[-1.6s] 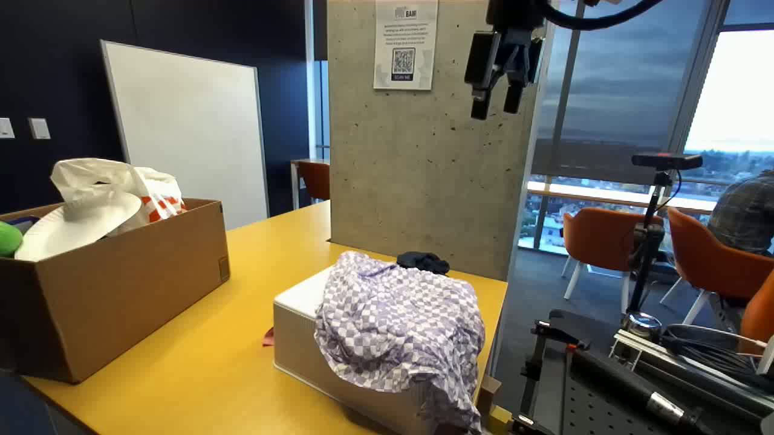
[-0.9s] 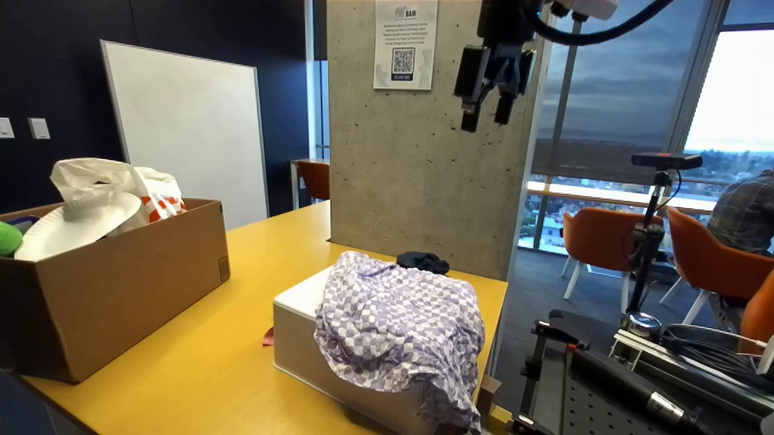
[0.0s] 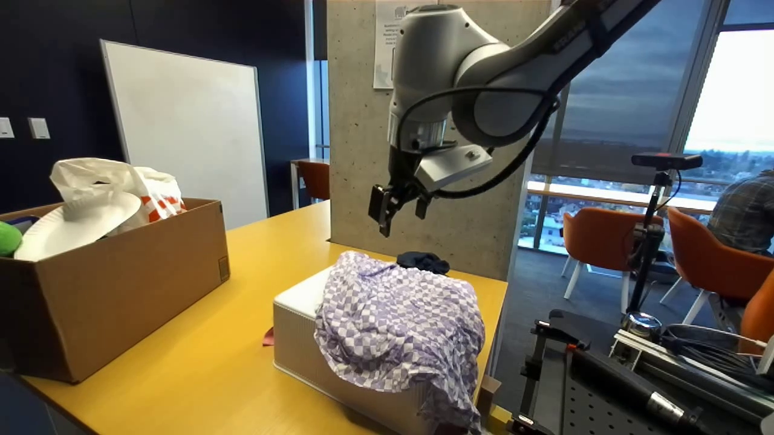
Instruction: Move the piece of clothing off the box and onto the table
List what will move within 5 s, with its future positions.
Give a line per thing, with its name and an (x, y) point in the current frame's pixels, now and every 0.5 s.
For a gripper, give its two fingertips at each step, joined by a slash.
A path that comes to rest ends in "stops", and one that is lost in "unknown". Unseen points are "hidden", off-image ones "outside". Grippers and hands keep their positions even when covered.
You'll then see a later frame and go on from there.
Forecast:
purple checkered garment: (405, 326) (405, 328) (405, 329) (405, 330) (405, 330) (405, 327) (398, 288) (388, 212) (387, 225) (389, 260) (390, 292)
gripper: (418, 216)/(386, 233) (377, 247)/(343, 265) (361, 268)/(325, 285) (368, 282)/(335, 296) (359, 294)/(347, 299) (353, 270)/(351, 270) (374, 178)/(372, 178) (388, 99)/(385, 99) (377, 126)/(374, 126) (393, 183)/(390, 184) (399, 235)/(397, 236)

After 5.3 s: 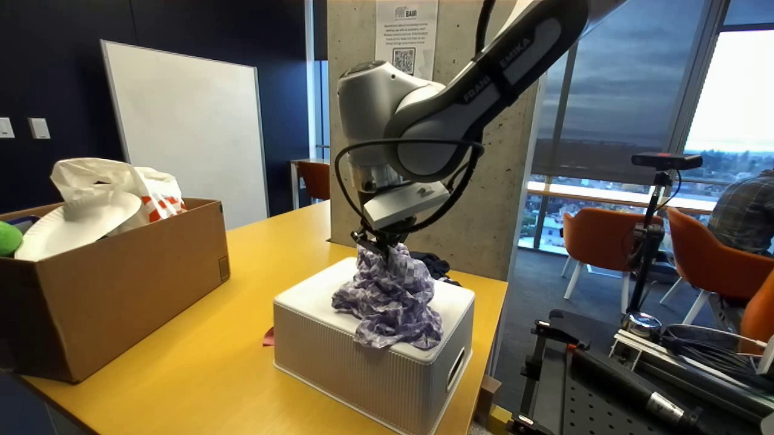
purple checkered garment: (389, 300) (389, 302) (388, 300) (390, 304) (392, 306) (395, 307) (395, 297) (406, 262) (406, 252) (397, 258) (392, 267)
gripper: (390, 259)/(388, 260) (386, 269)/(376, 273) (393, 247)/(361, 260) (423, 266)/(386, 286) (428, 285)/(394, 305) (416, 297)/(398, 307) (405, 289)/(401, 291) (416, 240)/(413, 242) (418, 207)/(415, 209) (404, 235)/(401, 237) (394, 249)/(388, 253)

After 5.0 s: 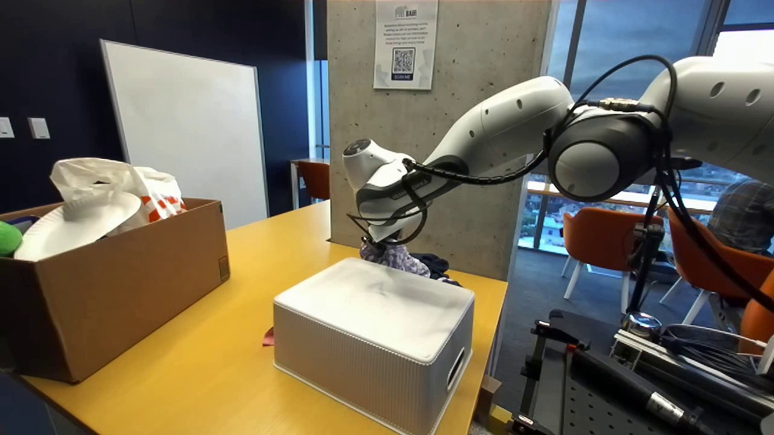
gripper: (394, 249)/(388, 253) (404, 214)/(384, 224) (418, 221)/(393, 233) (424, 243)/(397, 252) (442, 254)/(414, 262) (449, 269)/(421, 279) (470, 289)/(441, 299) (462, 285)/(433, 296) (457, 286)/(430, 297) (448, 288)/(432, 295) (449, 285)/(423, 296)

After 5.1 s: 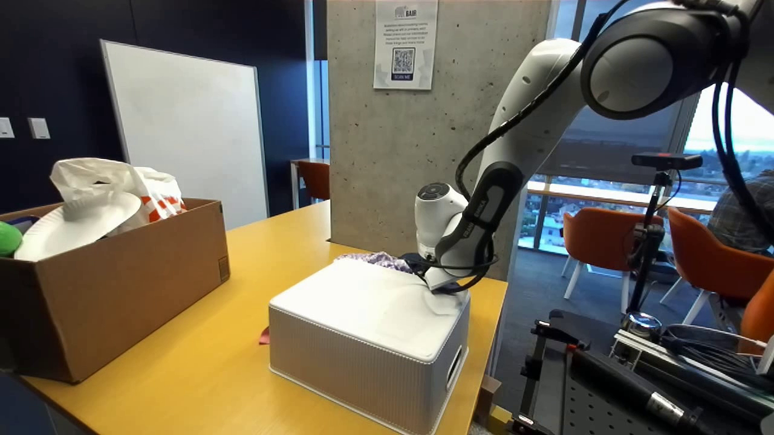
dark navy garment: (427, 275) (427, 275) (427, 275) (427, 275) (427, 275) (427, 275) (427, 275) (427, 275) (429, 271) (432, 249) (418, 220)
gripper: (449, 285)/(422, 296) (456, 273)/(429, 284) (461, 274)/(436, 286) (454, 282)/(432, 294) (451, 293)/(431, 305) (461, 294)/(439, 305) (455, 297)/(441, 304) (444, 299)/(442, 300) (446, 276)/(443, 277) (445, 219)/(442, 220) (429, 162)/(426, 162)

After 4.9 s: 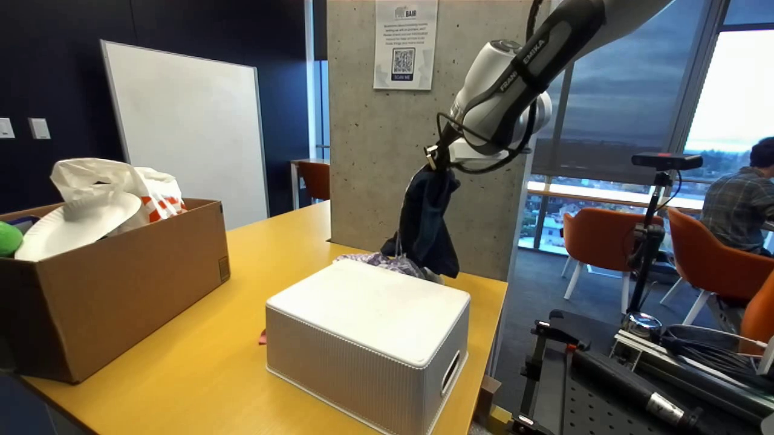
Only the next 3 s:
dark navy garment: (424, 225) (399, 206) (358, 197) (359, 233) (359, 268) (358, 286) (358, 289)
gripper: (436, 175)/(433, 175) (401, 148)/(398, 148) (372, 126)/(368, 125) (384, 169)/(381, 167) (372, 228)/(369, 228) (355, 278)/(352, 278) (363, 281)/(344, 285)

